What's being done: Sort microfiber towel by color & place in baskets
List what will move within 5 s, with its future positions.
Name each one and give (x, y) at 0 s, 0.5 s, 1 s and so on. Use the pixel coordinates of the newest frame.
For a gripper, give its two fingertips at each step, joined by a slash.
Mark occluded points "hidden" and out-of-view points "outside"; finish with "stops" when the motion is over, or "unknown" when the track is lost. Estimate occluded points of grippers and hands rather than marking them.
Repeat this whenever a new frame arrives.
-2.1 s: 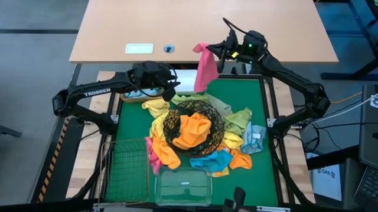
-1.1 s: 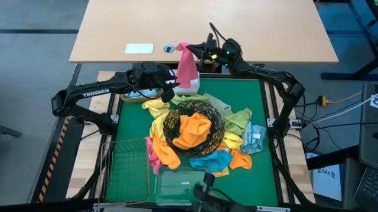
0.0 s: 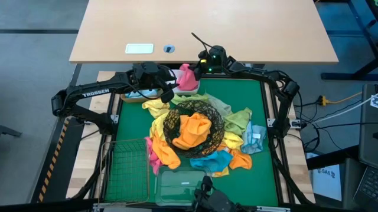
robot's left gripper: (177, 79)/(179, 85) (177, 79)/(180, 85) (177, 79)/(180, 85) (186, 77)/(188, 82) (189, 79)/(192, 83) (187, 78)/(189, 81) (183, 75)/(185, 77) (186, 77)/(187, 79) (190, 68)/(192, 70) (192, 70)/(193, 72) (191, 77)/(193, 79)
robot's right gripper: (189, 67)/(189, 67) (186, 72)/(188, 69) (187, 78)/(190, 75) (190, 80)/(193, 78) (190, 81)/(193, 79) (190, 82)/(191, 81) (195, 78)/(196, 76) (213, 87)/(216, 83) (214, 100)/(216, 93) (212, 110)/(213, 102) (212, 112)/(213, 104)

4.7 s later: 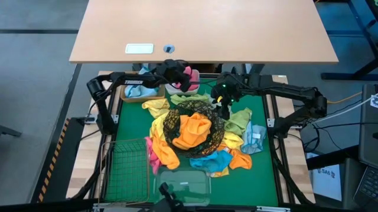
light green towel: (237, 121) (237, 121) (237, 121) (237, 121) (237, 121) (237, 122) (235, 120) (228, 114) (218, 109) (213, 108) (209, 104)
robot's left gripper: (191, 76)/(192, 78) (191, 77)/(193, 79) (191, 73)/(192, 76) (190, 90)/(191, 93) (193, 103)/(193, 106) (194, 108)/(194, 112) (194, 108)/(194, 111) (195, 104)/(195, 110) (207, 98)/(208, 106) (212, 96)/(213, 104) (207, 100)/(207, 101)
robot's right gripper: (212, 112)/(213, 104) (213, 112)/(214, 104) (225, 116)/(226, 109) (232, 123)/(234, 115) (232, 122)/(233, 115) (231, 123)/(232, 119) (230, 118)/(230, 118) (223, 105)/(223, 104) (214, 94)/(214, 94) (210, 93)/(210, 93) (210, 95)/(210, 92)

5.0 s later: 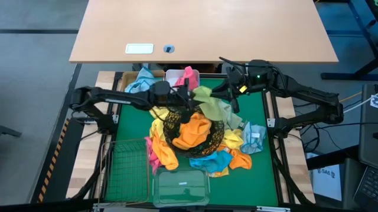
light green towel: (209, 104) (174, 115) (131, 139) (123, 146) (120, 154) (120, 162) (122, 170) (128, 172) stops
robot's left gripper: (207, 100)/(207, 101) (169, 105)/(169, 105) (132, 129)/(132, 129) (122, 143)/(122, 143) (125, 158)/(126, 159) (116, 167)/(120, 170) (123, 168)/(127, 171) (150, 150)/(153, 153) (157, 139)/(160, 142) stops
robot's right gripper: (210, 95)/(210, 92) (216, 99)/(216, 91) (220, 103)/(220, 96) (220, 103)/(220, 96) (220, 103)/(220, 96) (219, 104)/(219, 96) (215, 104)/(215, 97) (213, 103)/(212, 95) (213, 96)/(212, 90) (208, 101)/(207, 95) (206, 101)/(204, 95)

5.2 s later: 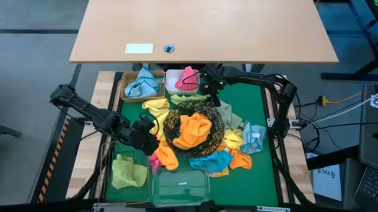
light green towel: (190, 100) (191, 100) (193, 95) (195, 89) (197, 95) (198, 104) (197, 109) (186, 117) (166, 125) (146, 155) (133, 169)
robot's left gripper: (157, 139)/(160, 142) (161, 130)/(163, 134) (165, 113)/(168, 118) (175, 97)/(178, 104) (180, 81)/(184, 90) (194, 89)/(196, 98) (199, 104)/(199, 109) (187, 105)/(187, 105) (163, 111)/(163, 111) (150, 144)/(150, 144) (124, 166)/(124, 166)
robot's right gripper: (205, 102)/(204, 96) (205, 99)/(205, 99) (205, 85)/(205, 85) (202, 72)/(202, 72) (198, 81)/(198, 81) (194, 94)/(194, 94) (198, 101)/(198, 101) (201, 103)/(199, 99) (211, 101)/(210, 94) (212, 105)/(210, 98) (212, 105)/(210, 98)

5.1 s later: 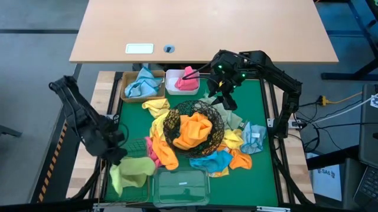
yellow towel: (227, 151) (227, 151) (227, 151) (227, 151) (227, 151) (227, 151) (227, 151) (227, 150) (226, 147) (220, 134) (212, 145)
robot's left gripper: (120, 165)/(120, 165) (122, 162)/(122, 162) (126, 167)/(129, 171) (129, 173)/(132, 177) (131, 172)/(134, 176) (132, 171)/(135, 175) (133, 170)/(136, 174) (132, 171)/(134, 175) (141, 162)/(143, 166) (153, 147)/(155, 151) (158, 137)/(160, 141)
robot's right gripper: (212, 105)/(210, 98) (221, 112)/(218, 106) (229, 123)/(226, 117) (234, 129)/(234, 123) (236, 136)/(236, 131) (233, 140)/(233, 134) (232, 142)/(232, 135) (229, 139)/(229, 139) (223, 132)/(223, 132) (219, 122)/(219, 122) (215, 136)/(215, 136)

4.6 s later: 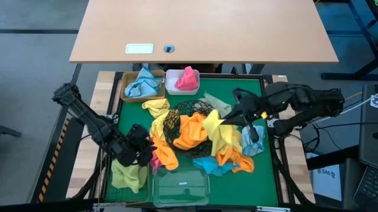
yellow towel: (219, 132) (210, 148) (201, 164) (196, 170) (191, 175) (185, 181) stops
robot's left gripper: (155, 144)/(157, 148) (158, 136)/(161, 140) (159, 134)/(161, 138) (159, 134)/(161, 138) (159, 134)/(161, 138) (159, 134)/(161, 138) (159, 134)/(161, 138) (159, 134)/(162, 138) (161, 128)/(163, 132) (157, 120)/(159, 123) (158, 119)/(161, 122)
robot's right gripper: (219, 123)/(219, 123) (214, 139)/(214, 139) (204, 159)/(204, 159) (205, 168)/(205, 168) (196, 174)/(196, 174) (185, 173)/(185, 173) (185, 177)/(184, 175) (186, 183)/(183, 176) (202, 171)/(197, 162) (225, 142)/(222, 132) (232, 140)/(230, 130)

